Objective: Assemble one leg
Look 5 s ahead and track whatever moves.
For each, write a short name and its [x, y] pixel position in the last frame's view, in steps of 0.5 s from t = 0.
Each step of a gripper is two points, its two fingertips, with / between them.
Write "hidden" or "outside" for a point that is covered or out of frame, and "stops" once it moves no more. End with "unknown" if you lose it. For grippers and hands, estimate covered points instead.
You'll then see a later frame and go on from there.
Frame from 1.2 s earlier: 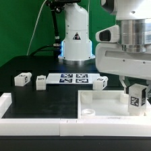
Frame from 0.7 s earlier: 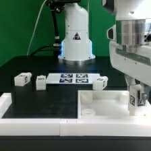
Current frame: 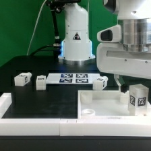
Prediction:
white table leg with tags: [138, 101] [138, 101] [138, 101] [137, 101] [138, 101] [138, 101] [139, 101] [138, 101] [137, 101] [135, 101] [128, 101]
white square tabletop: [113, 107] [113, 107] [113, 107] [112, 107] [113, 108] [113, 108] [113, 108] [113, 108] [111, 108] [111, 107] [107, 106]
gripper: [126, 92]/outside [124, 95]/outside [125, 97]/[146, 93] [131, 96]/[143, 94] [132, 94]/[144, 96] [131, 94]/[145, 97] [125, 94]/outside [124, 97]/[149, 93] [131, 96]/[142, 94] [131, 94]/[145, 95] [120, 93]/[131, 97]

